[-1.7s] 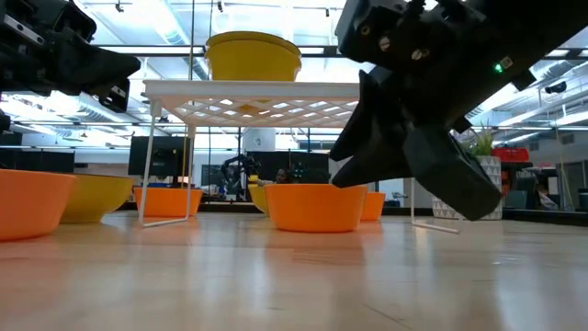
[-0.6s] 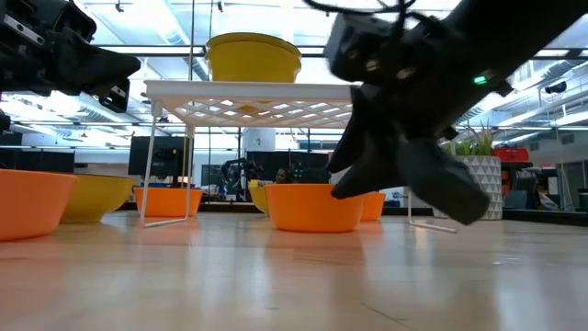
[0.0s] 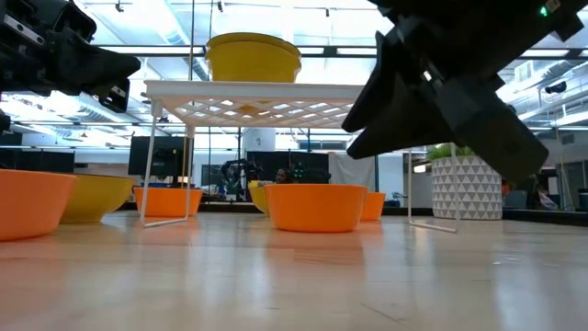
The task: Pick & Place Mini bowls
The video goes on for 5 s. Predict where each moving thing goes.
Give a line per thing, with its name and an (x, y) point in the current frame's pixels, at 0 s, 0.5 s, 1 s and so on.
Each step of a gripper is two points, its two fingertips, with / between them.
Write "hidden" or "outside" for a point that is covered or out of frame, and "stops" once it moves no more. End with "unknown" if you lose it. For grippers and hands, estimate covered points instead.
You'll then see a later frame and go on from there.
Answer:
robot's right gripper: (349, 155)/(345, 132) (359, 125)/(353, 101) (332, 114)/(330, 89) (310, 138)/(314, 114) (299, 136)/(306, 114) (308, 166)/(313, 142) (335, 188)/(337, 165) (339, 188)/(337, 166) (340, 196)/(336, 173) (335, 196)/(331, 173) (330, 201)/(327, 180)

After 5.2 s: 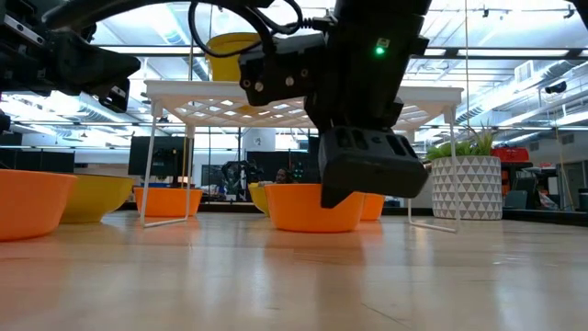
orange mini bowl: (316, 208) (316, 202) (318, 200) (320, 194) (323, 188) (331, 157) (347, 82) (365, 13) (397, 8) (398, 28) (392, 46)
robot's right gripper: (327, 204)/(325, 183) (328, 201)/(326, 190) (328, 199)/(328, 194) (331, 201)/(331, 200) (332, 183)/(332, 183) (348, 153)/(348, 153) (382, 37)/(382, 37) outside outside (433, 9)/(433, 9) (415, 40)/(415, 40)

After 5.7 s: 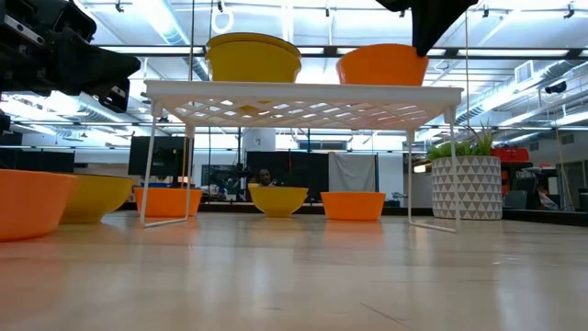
robot's right gripper: (418, 58)/(418, 58) (418, 53)/(418, 53) (420, 60)/(420, 60) (420, 65)/(418, 65) (428, 58)/(411, 61) (434, 29)/(414, 35) (417, 39)/(407, 46) (400, 53)/(395, 58) (378, 57)/(380, 62) (370, 62)/(376, 68) (375, 64)/(382, 70)

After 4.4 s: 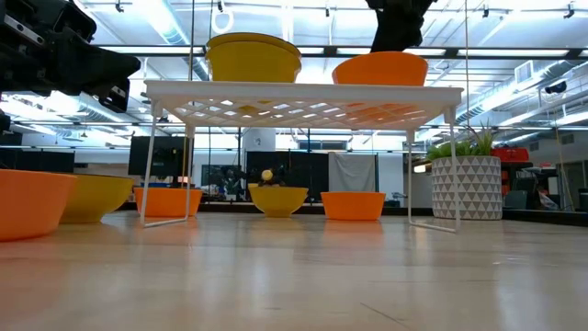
robot's right gripper: (370, 60)/(376, 66) (375, 65)/(382, 72) (373, 73)/(380, 79) (372, 100)/(379, 106) (380, 137)/(388, 141) (377, 147)/(387, 151) (370, 146)/(383, 150) (366, 163)/(382, 168) (370, 176)/(389, 181) stops

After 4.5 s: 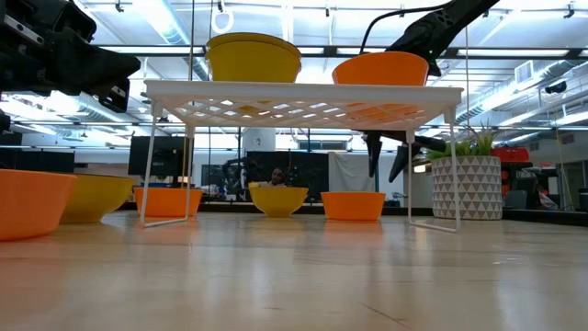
orange mini bowl: (353, 206) (353, 206) (353, 206) (353, 206) (353, 206) (353, 206) (354, 206) (355, 206) (354, 204) (355, 191) (364, 163)
robot's right gripper: (371, 176)/(389, 181) (370, 178)/(388, 182) (376, 187)/(394, 190) (370, 185)/(387, 189) (371, 191)/(388, 195) (373, 192)/(387, 196) (379, 196)/(385, 197) (382, 196)/(382, 197) (382, 196)/(383, 196) (381, 182)/(381, 182) (387, 157)/(387, 157)

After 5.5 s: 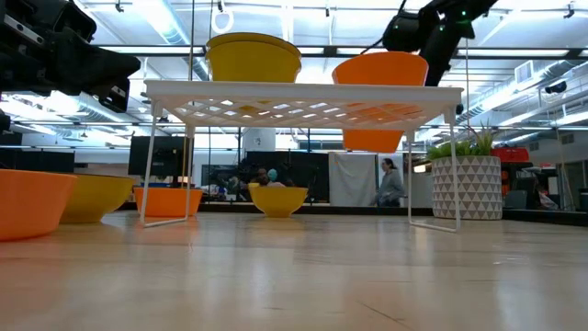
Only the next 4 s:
orange mini bowl: (373, 134) (379, 102) hidden (381, 33) (387, 10) (389, 26) (384, 45) (381, 56) (380, 59)
robot's right gripper: (397, 132)/(397, 132) (395, 101)/(395, 101) (392, 83)/(392, 83) (393, 53)/(393, 53) (396, 27)/(396, 27) (396, 50)/(396, 50) (391, 66)/(391, 66) (389, 75)/(389, 75) (388, 76)/(388, 76)

